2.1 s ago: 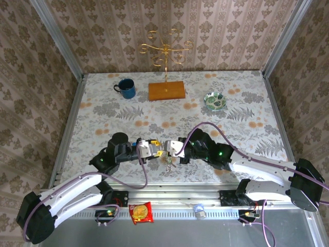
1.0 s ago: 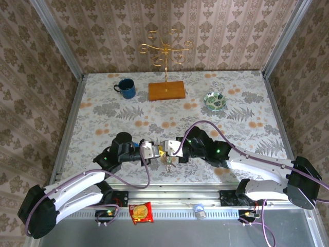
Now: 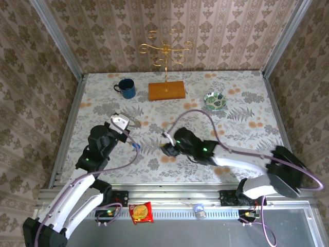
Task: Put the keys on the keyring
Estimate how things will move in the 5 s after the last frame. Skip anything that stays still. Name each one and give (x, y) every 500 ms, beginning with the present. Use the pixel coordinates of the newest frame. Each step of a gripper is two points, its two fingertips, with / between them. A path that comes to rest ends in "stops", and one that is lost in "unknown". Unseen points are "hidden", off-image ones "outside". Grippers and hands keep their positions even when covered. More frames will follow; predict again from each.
large metal keyring: (129, 121) (106, 124) (97, 129) (99, 132) (102, 132) (118, 133) (143, 143) (157, 150) (164, 153) stops
key with green tag: hidden hidden (108, 148) (106, 150) (105, 151) hidden (145, 161) (161, 156) stops
robot's left gripper: (126, 117)/(126, 117) (100, 118)/(100, 118) (91, 122)/(91, 122) (90, 123)/(91, 123) (94, 125)/(95, 125) (115, 128)/(115, 128) (144, 140)/(144, 140) (157, 146)/(157, 146) (161, 147)/(161, 147) stops
robot's right gripper: (163, 145)/(169, 139) (139, 148)/(143, 141) (133, 147)/(136, 141) (132, 144)/(134, 141) (134, 145)/(135, 145) (153, 147)/(153, 147) (170, 145)/(170, 144) (173, 148)/(173, 147) (172, 148)/(172, 148) (170, 148)/(170, 148) (169, 146)/(169, 146)

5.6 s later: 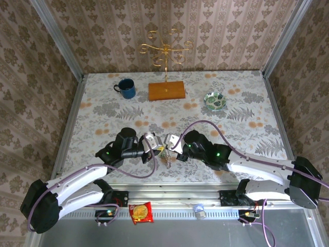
robot's right gripper: (170, 145)/(170, 144) (169, 147)/(169, 146) (168, 147)/(168, 147) (168, 146)/(169, 146) (168, 146)/(169, 146) (168, 146)/(168, 146) (168, 146)/(168, 145) (168, 147)/(168, 147) (169, 148)/(169, 147) (169, 150)/(169, 147) (170, 152)/(171, 146)

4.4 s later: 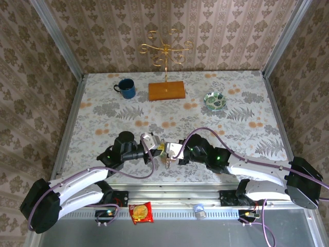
robot's right gripper: (169, 150)/(169, 147) (169, 152)/(170, 146) (171, 149)/(173, 143) (173, 149)/(174, 142) (172, 146)/(173, 144) (172, 146)/(173, 145) (184, 142)/(190, 139) (181, 145)/(187, 146) (179, 148)/(183, 149) stops

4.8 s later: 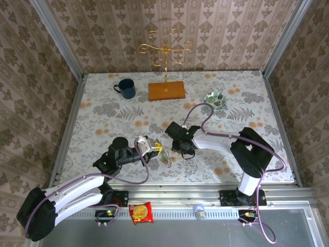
key with blue tag: hidden hidden hidden (171, 146) (168, 146) (166, 144) (166, 144) (166, 144) (165, 144) stops
robot's right gripper: (180, 149)/(181, 149) (180, 150)/(181, 150) (179, 143)/(180, 143) (171, 141)/(171, 141) (168, 144)/(168, 144) (166, 143)/(166, 143) (165, 142)/(165, 142) (165, 143)/(165, 142) (164, 144)/(165, 143) (163, 144)/(163, 144) (162, 148)/(163, 143)

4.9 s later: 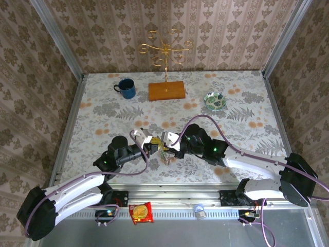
large metal keyring: (163, 151) (165, 151) (166, 153) (167, 153) (166, 154) (165, 156) (165, 156) (165, 156) stops
key with blue tag: (164, 147) (166, 146) (167, 149) (167, 151) (168, 152) stops
robot's left gripper: (161, 141)/(161, 141) (162, 142)/(162, 142) (164, 144)/(164, 144) (165, 145)/(165, 145) (165, 146)/(165, 147) stops
robot's right gripper: (162, 147)/(163, 144) (169, 143)/(170, 137) (168, 148)/(169, 143) (167, 147)/(168, 144) (168, 147)/(168, 147) (166, 149)/(166, 149) (170, 152)/(172, 145) (169, 153)/(170, 148) (170, 152)/(170, 151) (171, 155)/(171, 151) (172, 152)/(173, 145)

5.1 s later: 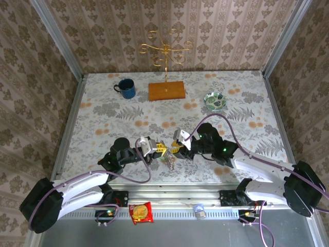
robot's right gripper: (171, 151)/(172, 145) (168, 149)/(169, 147) (168, 150)/(168, 149) (168, 151)/(168, 150) (166, 153)/(166, 153) (166, 154)/(166, 151) (169, 158)/(170, 151) (169, 154)/(169, 153) (170, 155)/(170, 154) (171, 154)/(172, 148) (167, 153)/(168, 149)

